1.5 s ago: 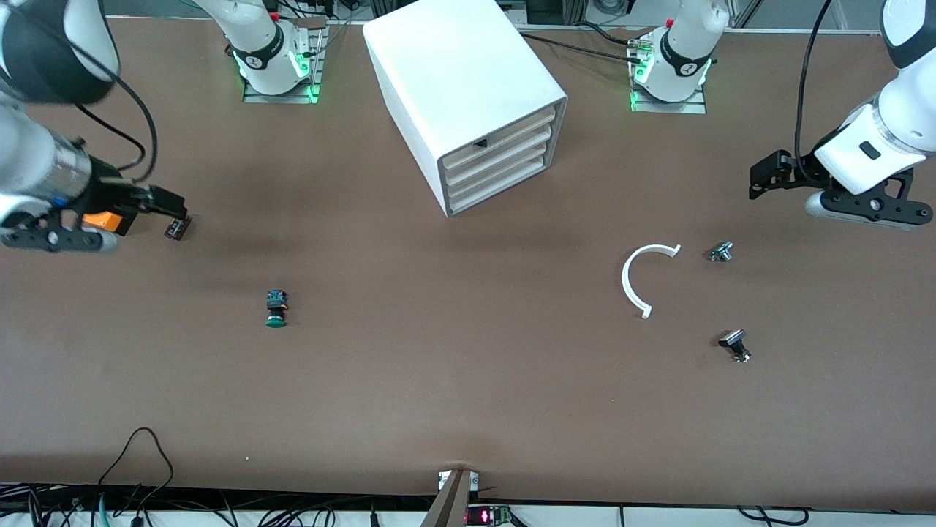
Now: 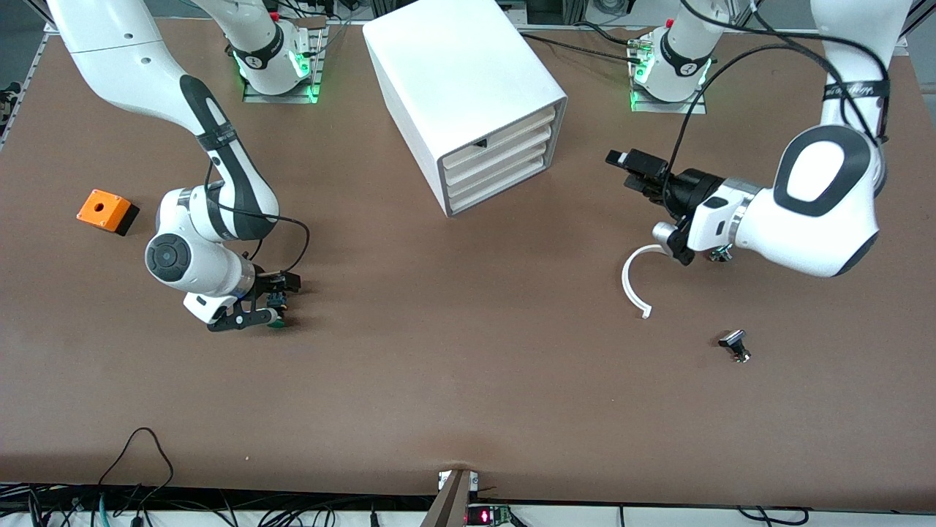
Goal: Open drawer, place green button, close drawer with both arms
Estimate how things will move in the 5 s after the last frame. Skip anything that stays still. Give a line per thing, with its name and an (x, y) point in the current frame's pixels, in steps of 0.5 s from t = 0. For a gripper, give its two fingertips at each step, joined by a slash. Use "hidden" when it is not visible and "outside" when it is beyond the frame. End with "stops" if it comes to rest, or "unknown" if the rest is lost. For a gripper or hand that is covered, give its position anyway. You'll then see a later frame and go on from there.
green push button: (276, 307) (276, 307) (279, 308) (291, 309) (304, 311) (324, 314) (352, 315) (394, 305) (434, 283) (470, 249) (507, 216)
white drawer: (478, 152) (478, 152) (478, 152) (478, 152) (478, 152) (478, 152) (479, 153) (482, 159) (489, 170) (498, 184) (508, 198)
robot's left gripper: (608, 156)/(625, 179) (593, 173)/(596, 198) (567, 195)/(573, 214) (551, 201)/(556, 220) (512, 171)/(515, 186) (502, 161)/(505, 171) (502, 163)/(503, 166) (510, 187)/(511, 190) (521, 210)/(522, 213) (537, 229)/(539, 236) (553, 227)/(566, 251)
robot's right gripper: (255, 294)/(292, 288) (255, 296)/(291, 290) (268, 295)/(284, 293) (271, 299)/(287, 296) (292, 303)/(308, 301) (311, 301)/(329, 300) (342, 300)/(360, 298) (383, 291)/(402, 289) (441, 266)/(460, 265) (489, 226)/(507, 226) (504, 197)/(521, 198)

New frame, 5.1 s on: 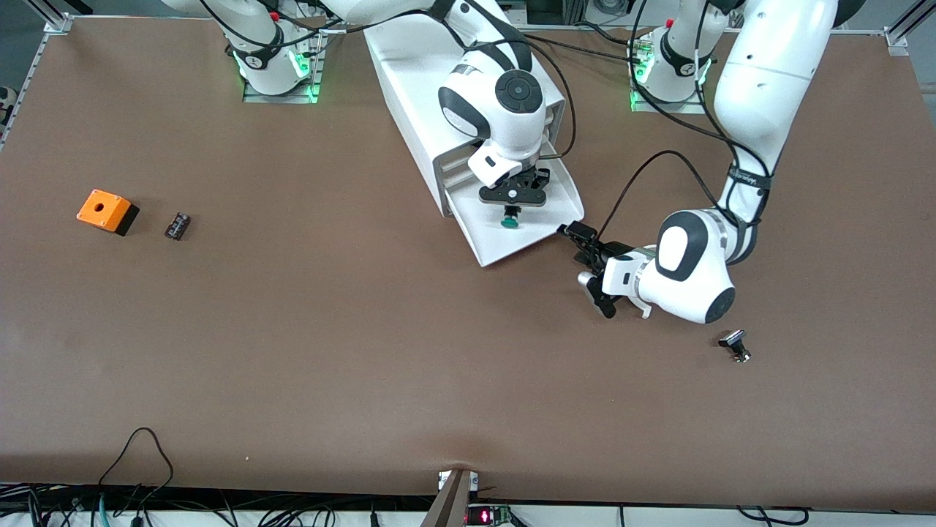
green push button: (512, 211) (512, 211) (512, 211) (512, 211) (512, 211) (512, 211) (507, 203) (497, 188) (491, 179) hidden hidden
white drawer: (509, 201) (509, 201) (509, 201) (509, 201) (509, 201) (509, 201) (504, 192) (494, 177) (486, 164) (481, 156) (478, 152)
robot's left gripper: (558, 228)/(573, 253) (586, 238)/(617, 261) (593, 251)/(631, 273) (586, 268)/(628, 273) (526, 256)/(563, 245) (539, 268)/(574, 253) (532, 259)/(567, 243) (517, 231)/(551, 215) (502, 205)/(536, 190) (498, 192)/(531, 176) (496, 186)/(529, 169)
robot's right gripper: (503, 194)/(522, 195) (482, 210)/(524, 215) (397, 272)/(446, 273) (247, 283)/(302, 287) (167, 261)/(223, 265) (124, 207)/(181, 210) (109, 195)/(165, 200) (104, 192)/(161, 196) (94, 184)/(153, 189) (88, 175)/(148, 180) (87, 175)/(147, 180)

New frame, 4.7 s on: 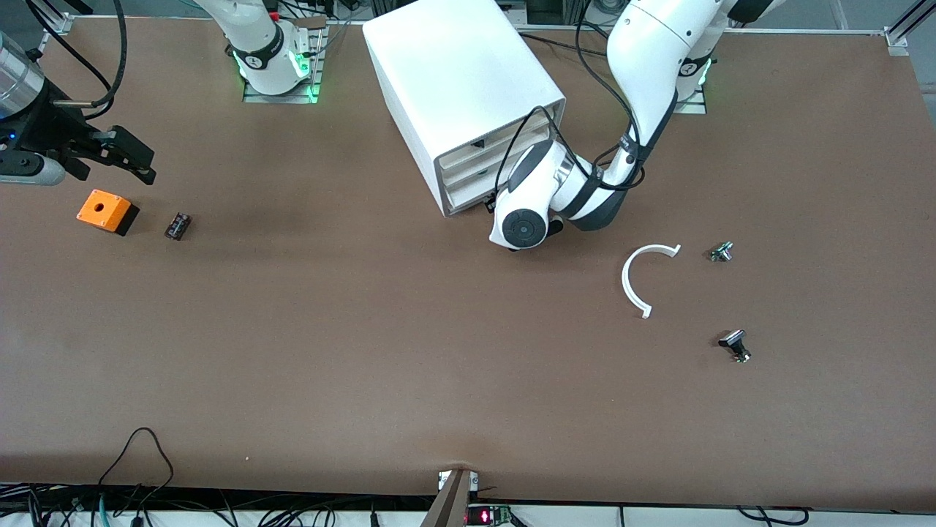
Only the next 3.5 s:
robot's left gripper: (497, 190)/(530, 174) (496, 186)/(529, 169) (503, 195)/(538, 178) (565, 227)/(607, 220) (615, 223)/(664, 225) (700, 182)/(754, 192) (738, 186)/(797, 196) (755, 186)/(811, 189)

